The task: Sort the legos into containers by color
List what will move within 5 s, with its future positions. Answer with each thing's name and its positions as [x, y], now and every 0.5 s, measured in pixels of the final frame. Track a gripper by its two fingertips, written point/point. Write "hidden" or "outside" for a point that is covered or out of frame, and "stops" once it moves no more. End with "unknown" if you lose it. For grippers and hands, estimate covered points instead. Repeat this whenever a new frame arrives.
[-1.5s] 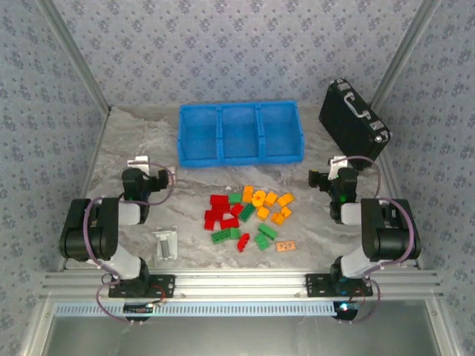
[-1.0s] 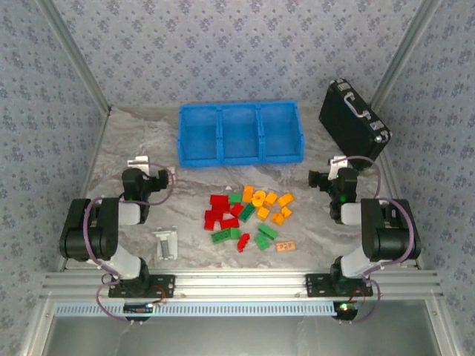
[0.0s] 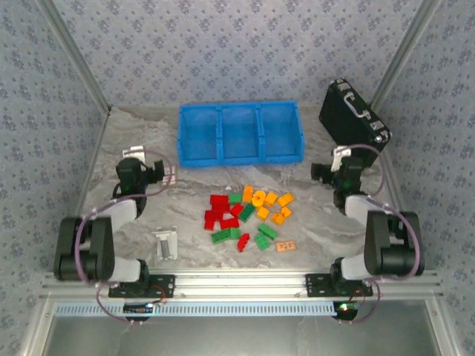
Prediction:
robot's left gripper: [130, 165]/[156, 162] [116, 151]/[149, 149] [127, 187]/[158, 190] [132, 189]/[162, 195] [135, 189]/[165, 195] [136, 189]/[165, 196] [138, 188]/[167, 196] [139, 188]/[167, 196] [138, 182]/[167, 190] [147, 185]/[174, 194] [147, 191]/[173, 200]
robot's right gripper: [317, 164]/[342, 165] [276, 176]/[301, 170] [278, 210]/[302, 206] [282, 208]/[303, 207] [276, 199]/[297, 197] [275, 199]/[297, 197] [276, 201]/[295, 199] [277, 202]/[293, 200] [281, 199]/[297, 197] [275, 144]/[290, 144] [269, 126]/[283, 126]

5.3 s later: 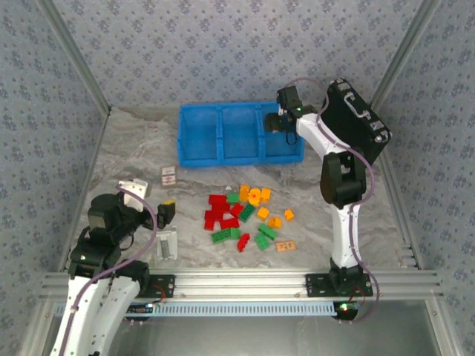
yellow rectangular brick: [277, 129] [278, 142] [278, 142] [278, 142] [278, 142] [278, 142] hidden hidden hidden [278, 140] [278, 140]
small yellow brick: [289, 214] [289, 214] [289, 214] hidden hidden hidden hidden [279, 151] hidden [279, 151] [279, 151]
robot's left gripper: [145, 191]/[172, 200] [152, 189]/[177, 199] [163, 186]/[186, 196] [171, 187]/[193, 200] [179, 145]/[203, 157] [188, 139]/[212, 153] [195, 154]/[218, 169] [198, 155]/[221, 169] stops
robot's right gripper: [270, 125]/[288, 125] [269, 152]/[292, 149] [283, 207]/[304, 205] [285, 213]/[300, 212] [288, 214]/[296, 214] [283, 166]/[290, 166] [280, 140]/[286, 140] [273, 137]/[289, 139] [260, 173]/[275, 172] [257, 189]/[272, 189] [262, 190]/[275, 191]

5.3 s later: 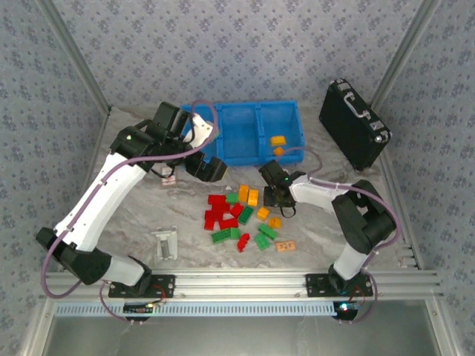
yellow square brick: [263, 213] [263, 213] [263, 213] [263, 213] [263, 213] [263, 213] hidden hidden hidden hidden [275, 145]
robot's left gripper: [201, 156]/[223, 170] [201, 156]/[223, 171] [198, 157]/[220, 172] [196, 155]/[219, 170] [181, 142]/[208, 158] [171, 132]/[201, 148] [166, 132]/[197, 147] [163, 130]/[195, 145] [156, 123]/[190, 137] [161, 124]/[193, 138] [161, 127]/[193, 143]
robot's right gripper: [270, 200]/[281, 200] [279, 192]/[287, 192] [280, 142]/[287, 143] [273, 140]/[293, 141] [260, 195]/[279, 193] [254, 211]/[272, 208] [257, 217]/[273, 214] [262, 214]/[271, 212] [274, 159]/[282, 159] [272, 135]/[279, 136] [267, 138]/[285, 139]

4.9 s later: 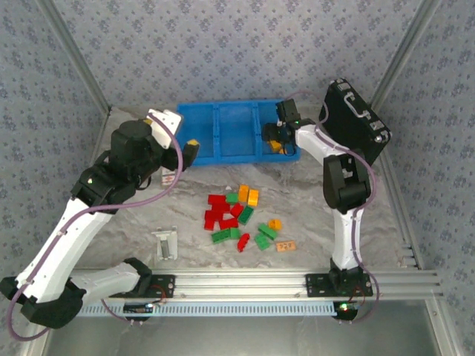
yellow rounded brick: [253, 197] [253, 197] [250, 197] [257, 188] [263, 179] [269, 170] [278, 142] [280, 130] [278, 129] stops
robot's left gripper: [160, 126]/[192, 142] [165, 129]/[196, 144] [164, 131]/[195, 147] [159, 132]/[192, 147] [158, 132]/[191, 147] [159, 133]/[191, 149] [163, 133]/[195, 148] [166, 131]/[197, 147] [164, 133]/[195, 149] [165, 139]/[195, 155] [164, 145]/[194, 161]
robot's right gripper: [267, 134]/[285, 136] [254, 168]/[272, 166] [249, 191]/[266, 190] [246, 200]/[262, 199] [253, 201]/[264, 200] [263, 167]/[273, 167] [276, 128]/[285, 130] [271, 125]/[287, 127] [264, 157]/[281, 157] [243, 186]/[260, 183] [235, 181]/[251, 178]

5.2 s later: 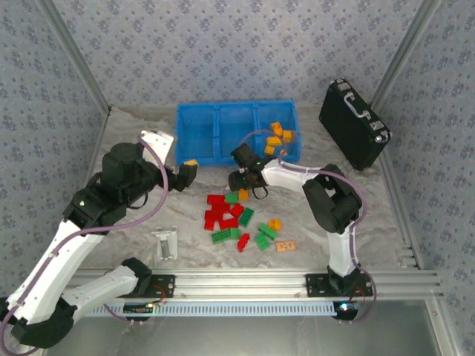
long yellow brick: [243, 191] [245, 192] [258, 179] [269, 155] [276, 134] hidden [284, 148] stops
robot's left gripper: [163, 147]/[193, 162] [163, 148]/[193, 162] [163, 147]/[193, 161] [166, 146]/[195, 160] [168, 146]/[198, 159] [173, 147]/[201, 160] [175, 151]/[203, 163] [173, 153]/[201, 165] [172, 155]/[200, 166] [174, 155]/[202, 166] [177, 147]/[205, 159]
robot's right gripper: [235, 184]/[249, 182] [241, 187]/[250, 186] [253, 183]/[260, 181] [272, 131]/[280, 130] [271, 128]/[283, 127] [267, 153]/[288, 149] [272, 212]/[293, 212] [273, 224]/[292, 225] [276, 223]/[288, 223] [276, 205]/[284, 206] [275, 136]/[283, 137]

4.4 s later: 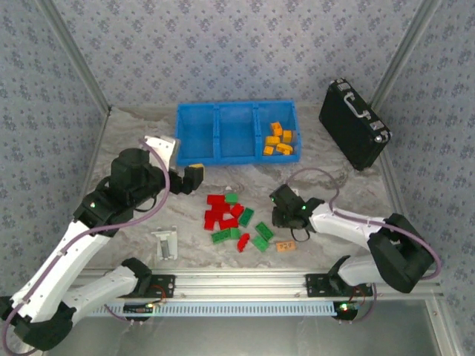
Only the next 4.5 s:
robot's left gripper: [173, 155]/[201, 166] [175, 147]/[203, 159] [179, 146]/[207, 159] [192, 167]/[216, 180] [203, 179]/[226, 190] [221, 191]/[245, 199] [225, 193]/[243, 196] [227, 196]/[240, 198] [229, 192]/[238, 194] [231, 144]/[240, 146]
robot's right gripper: [278, 217]/[286, 218] [276, 151]/[284, 152] [268, 122]/[284, 126] [256, 113]/[280, 109] [264, 141]/[289, 134] [269, 174]/[294, 168] [275, 188]/[298, 183] [276, 189]/[299, 184] [279, 187]/[302, 183] [276, 198]/[297, 195]

